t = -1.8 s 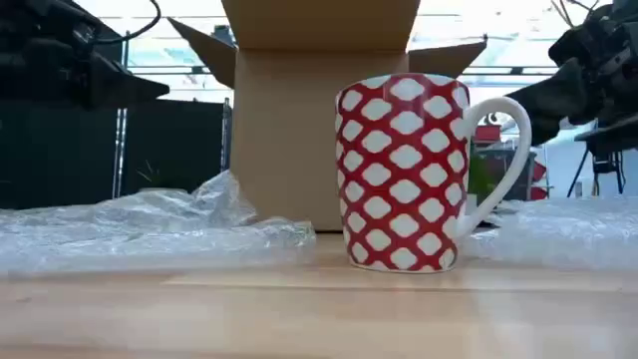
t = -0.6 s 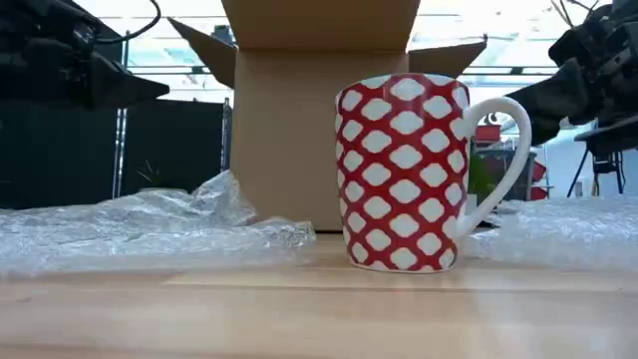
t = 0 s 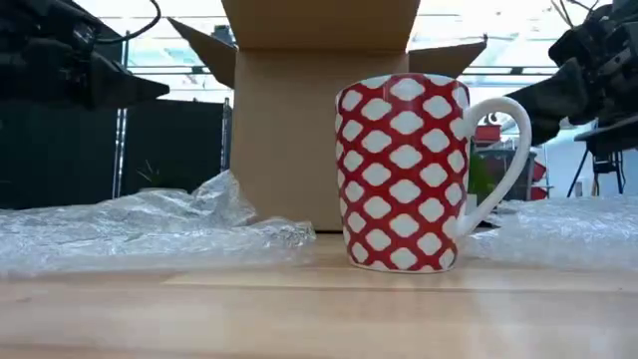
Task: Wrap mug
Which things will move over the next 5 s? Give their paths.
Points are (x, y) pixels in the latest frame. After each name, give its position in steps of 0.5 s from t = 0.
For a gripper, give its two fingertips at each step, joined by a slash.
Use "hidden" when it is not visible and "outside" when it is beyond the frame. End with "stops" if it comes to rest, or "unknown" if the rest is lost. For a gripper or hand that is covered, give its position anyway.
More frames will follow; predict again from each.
left gripper: (168, 90)/(164, 88) (168, 90)/(164, 88) (168, 90)/(164, 88) (168, 90)/(164, 88) (168, 87)/(164, 85) (168, 78)/(164, 76) (169, 46)/(165, 45) (178, 19)/(173, 18) (128, 100)/(143, 96) (122, 151)/(131, 143) (108, 200)/(124, 194)

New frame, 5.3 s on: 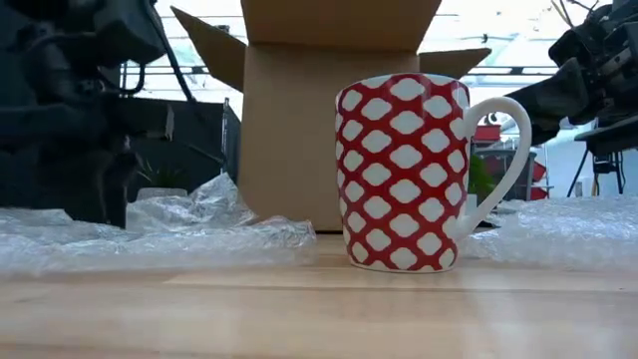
bubble wrap sheet: (155, 236) (149, 229) (141, 220) (138, 215) (137, 212) (137, 209) (137, 207) (137, 205) (137, 203) stops
open cardboard box: (331, 115) (331, 115) (331, 115) (331, 115) (331, 115) (329, 115) (322, 115) stops
left gripper: (100, 229)/(120, 225) (110, 208)/(119, 205) (118, 186)/(125, 183) (130, 175)/(137, 172) (137, 167)/(144, 164) (141, 162)/(148, 159) (145, 159)/(152, 156) (149, 157)/(155, 153) (157, 151)/(164, 147) (165, 146)/(172, 141) (168, 144)/(175, 139)
right gripper: (492, 104)/(496, 102) (492, 104)/(496, 102) (492, 103)/(496, 101) (490, 102)/(494, 99) outside outside outside (424, 98)/(444, 100) (407, 113)/(429, 116) (390, 128)/(415, 133) (389, 145)/(419, 148)

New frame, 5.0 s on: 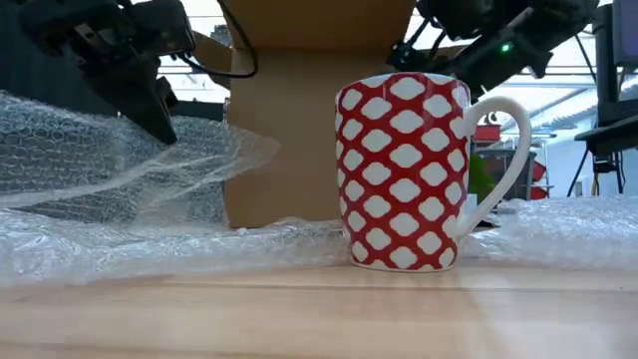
red and white patterned mug: (415, 172) (415, 172) (426, 171) (444, 170) (426, 156) (264, 89) (316, 136) (400, 129) (297, 104) (477, 155) (397, 82)
bubble wrap sheet: (137, 199) (137, 199) (137, 199) (137, 199) (137, 199) (139, 198) (167, 213) (209, 240) (209, 241) (274, 239) (271, 231)
bubble wrap sheet: (560, 231) (560, 231) (562, 231) (564, 231) (566, 231) (566, 231) (566, 231) (571, 222) (568, 227) (558, 199) (534, 195)
left gripper: (168, 144)/(175, 139) (169, 144)/(176, 139) (170, 143)/(177, 138) (170, 143)/(177, 138) (171, 141)/(178, 136) (175, 135)/(182, 130) (179, 132)/(186, 127) (180, 129)/(188, 124) (175, 126)/(183, 121) (175, 138)/(183, 133) (177, 135)/(184, 130)
right gripper: (389, 145)/(419, 148) (401, 125)/(431, 130) (416, 120)/(441, 123) (427, 128)/(444, 130) (412, 124)/(422, 125) (286, 69)/(298, 76) (325, 103)/(336, 109) (398, 95)/(409, 100) (317, 70)/(329, 77) (461, 120)/(473, 122) (401, 45)/(413, 49)

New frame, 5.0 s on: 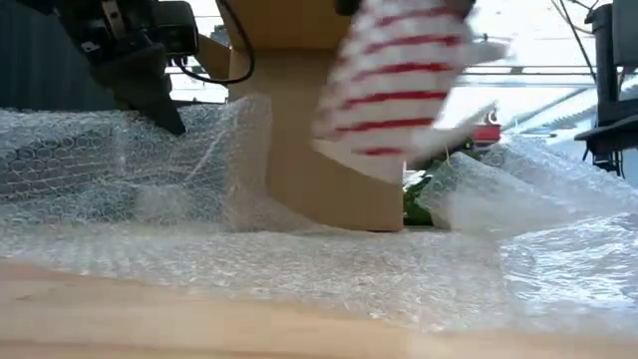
red and white patterned mug: (397, 82) (345, 134) (314, 162) (296, 172) (286, 178) (287, 178) (287, 179) (287, 179) (309, 179) (325, 177) (325, 177)
bubble wrap sheet: (271, 231) (270, 230) (269, 229) (269, 229) (269, 229) (269, 229) (270, 229) (273, 229) (282, 221) (293, 210) (310, 189)
left gripper: (177, 135)/(184, 130) (181, 130)/(189, 125) (182, 127)/(190, 122) (181, 127)/(188, 122) (179, 128)/(186, 123) (176, 127)/(184, 122) (174, 126)/(182, 121) (167, 123)/(175, 118) (157, 104)/(165, 99) (164, 87)/(171, 81) (177, 91)/(184, 84)
right gripper: (401, 45)/(413, 49) (340, 109)/(350, 113) (306, 135)/(319, 139) (290, 137)/(309, 141) (277, 118)/(305, 124) (417, 112)/(457, 105) (491, 199)/(570, 191) (511, 233)/(580, 229) (567, 251)/(609, 250) (571, 193)/(583, 191) (423, 48)/(435, 46)

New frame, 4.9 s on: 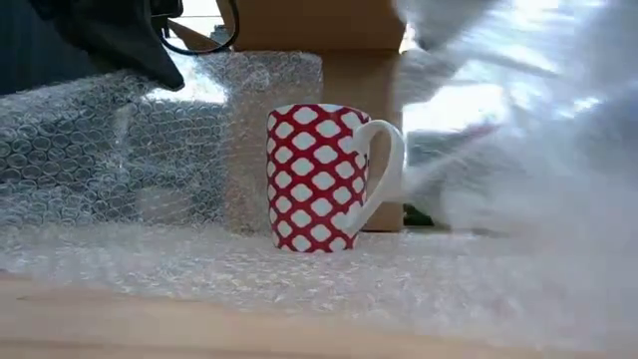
bubble wrap sheet: (329, 195) (234, 165) (238, 163) (241, 161) (244, 160) (258, 161) (271, 163) (279, 167) (277, 174) (273, 187) (275, 187)
bubble wrap sheet: (540, 197) (523, 195) (524, 201) (524, 206) (524, 211) stops
left gripper: (176, 91)/(183, 84) (177, 91)/(184, 84) (172, 106)/(180, 99) (167, 121)/(175, 114) (161, 137)/(170, 130) (172, 111)/(181, 104) (183, 85)/(191, 77) (181, 82)/(190, 66) (165, 106)/(177, 83) (160, 123)/(171, 112) (156, 122)/(166, 115)
right gripper: (423, 48)/(435, 46) outside outside outside outside outside outside outside outside (309, 27)/(367, 19) (324, 74)/(361, 69)

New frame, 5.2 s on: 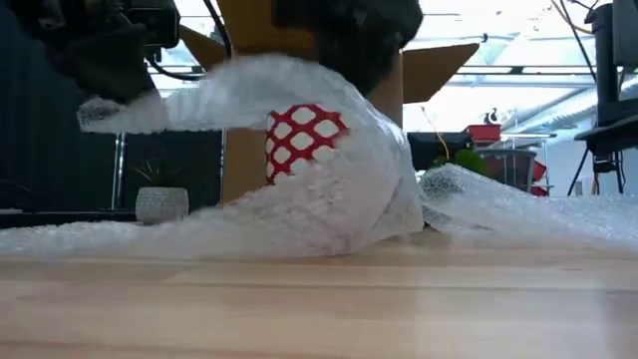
red and white patterned mug: (323, 177) (323, 177) (316, 177) (313, 177) stops
bubble wrap sheet: (277, 183) (273, 175) (266, 171) (260, 170) (259, 170) (263, 172) (271, 179) (271, 179) (271, 179) (273, 179) (267, 177)
left gripper: (155, 118)/(164, 110) (161, 72)/(169, 58) (152, 50)/(159, 41) (156, 41)/(160, 32) (171, 60)/(173, 47) (199, 92)/(202, 81) (267, 128)/(263, 118) (271, 133)/(267, 123) stops
right gripper: (334, 105)/(357, 103) (304, 125)/(324, 128) (300, 125)/(316, 128) (299, 125)/(313, 129) (301, 125)/(315, 129) (298, 123)/(313, 127) (294, 120)/(310, 124) (312, 97)/(326, 98) (335, 72)/(343, 68) (334, 145)/(357, 145) (304, 175)/(329, 177)

